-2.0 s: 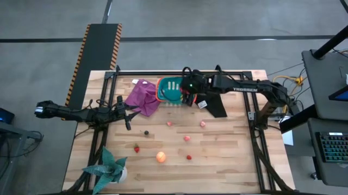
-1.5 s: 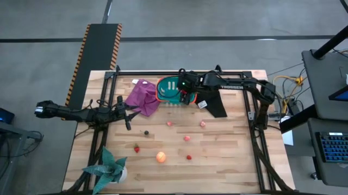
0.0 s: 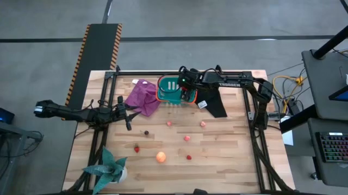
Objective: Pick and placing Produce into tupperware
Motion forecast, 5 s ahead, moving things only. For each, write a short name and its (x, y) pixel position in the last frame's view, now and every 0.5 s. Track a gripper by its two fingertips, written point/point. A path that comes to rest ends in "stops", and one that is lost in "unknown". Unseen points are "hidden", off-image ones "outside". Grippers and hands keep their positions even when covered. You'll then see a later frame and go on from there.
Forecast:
robot's right gripper: (182, 90)/(185, 82) (182, 93)/(185, 85) (182, 93)/(185, 84) (182, 93)/(186, 84) (180, 89)/(186, 80) (189, 105)/(194, 96) (197, 120)/(203, 111) (199, 125)/(205, 118) stops

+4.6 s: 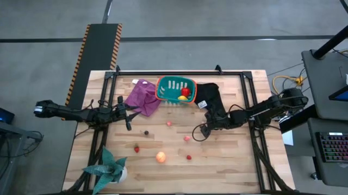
pale pink lychee: hidden hidden hidden hidden hidden hidden hidden (197, 121) (195, 119) (191, 110) (188, 101)
robot's right gripper: (200, 127)/(206, 120) (198, 127)/(205, 121) (198, 128)/(204, 121) (199, 129)/(205, 122) (201, 128)/(204, 123) (202, 127)/(203, 126) (202, 127)/(203, 126) (199, 124)/(200, 123) (193, 122)/(194, 120) (190, 112)/(191, 111) (187, 98)/(187, 96)

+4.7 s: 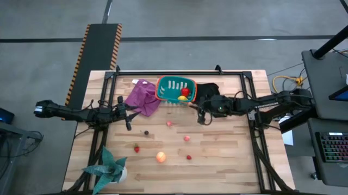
pale pink lychee: (190, 104) (187, 99) (185, 94) (183, 91) (184, 91) (184, 91) hidden hidden hidden (189, 87) (189, 87)
robot's right gripper: (190, 105)/(190, 104) (185, 95)/(185, 94) (183, 87)/(184, 85) (187, 87)/(187, 86) (187, 87)/(188, 85) (187, 87)/(188, 85) (187, 88)/(188, 84) (185, 96)/(187, 92) (192, 124)/(192, 120) (187, 139)/(189, 128) (184, 146)/(185, 136)

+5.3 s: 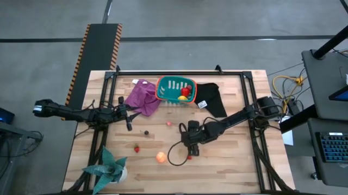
robot's right gripper: (186, 144)/(186, 135) (186, 143)/(186, 135) (186, 141)/(186, 136) (186, 140)/(186, 138) (182, 137)/(182, 135) (178, 117)/(178, 115) (181, 93)/(182, 92) (184, 86)/(185, 84) stops

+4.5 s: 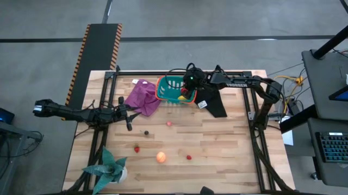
pink cherry: (182, 90) (177, 92) (173, 94) (170, 95) stops
robot's right gripper: (184, 85)/(185, 83) (184, 86)/(186, 82) (180, 93)/(181, 89) (187, 114)/(187, 110) (194, 140)/(194, 135) (193, 160)/(192, 148) (189, 160)/(189, 148) (188, 163)/(188, 151) (187, 164)/(188, 152) (188, 162)/(188, 154) (189, 160)/(189, 155)

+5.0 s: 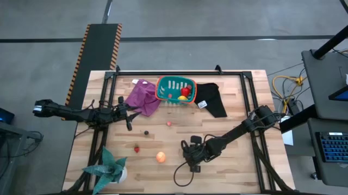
red raspberry: hidden hidden (183, 170) (183, 173) hidden hidden hidden hidden (183, 111) (183, 99) (183, 90)
robot's right gripper: (189, 160)/(189, 155) (189, 160)/(189, 157) (183, 165)/(183, 162) (182, 182)/(181, 180) (179, 164)/(178, 162) (183, 151)/(183, 148) (181, 171)/(180, 168) (177, 150)/(176, 147) (182, 112)/(181, 110) (184, 91)/(184, 89) (183, 85)/(184, 83)

